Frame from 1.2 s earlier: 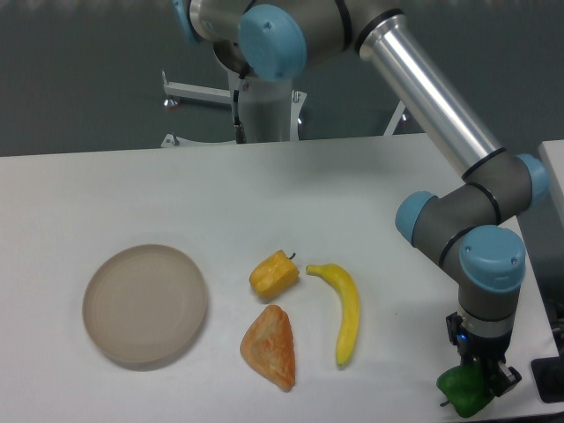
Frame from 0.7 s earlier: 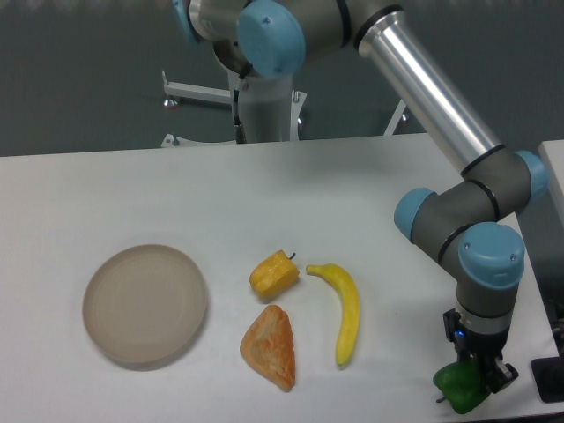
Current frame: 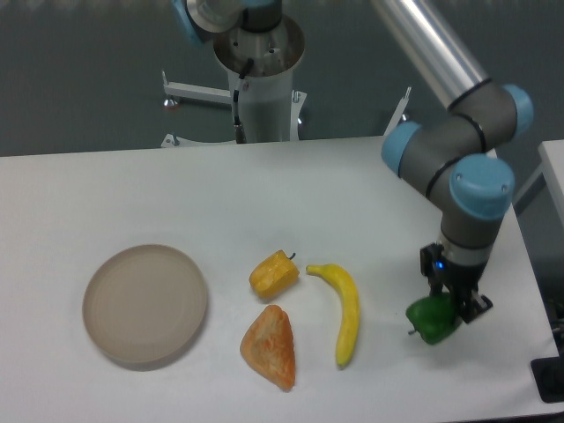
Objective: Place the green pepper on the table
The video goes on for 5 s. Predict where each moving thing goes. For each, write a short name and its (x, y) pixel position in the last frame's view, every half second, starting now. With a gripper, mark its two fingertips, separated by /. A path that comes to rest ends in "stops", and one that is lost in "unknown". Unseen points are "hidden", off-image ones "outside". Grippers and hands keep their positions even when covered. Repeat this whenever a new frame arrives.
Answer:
green bell pepper: (433, 319) (425, 264) (419, 244) (414, 234) (412, 233) (412, 233) (416, 233) stops
gripper: (450, 319)/(437, 304) (442, 260)/(431, 247) (437, 237)/(426, 224) (430, 232)/(418, 220) (428, 229)/(415, 218) (428, 231)/(415, 219) (432, 232)/(415, 217) (451, 237)/(418, 209) (454, 253)/(416, 223) (451, 277)/(414, 244) (451, 301)/(414, 266)

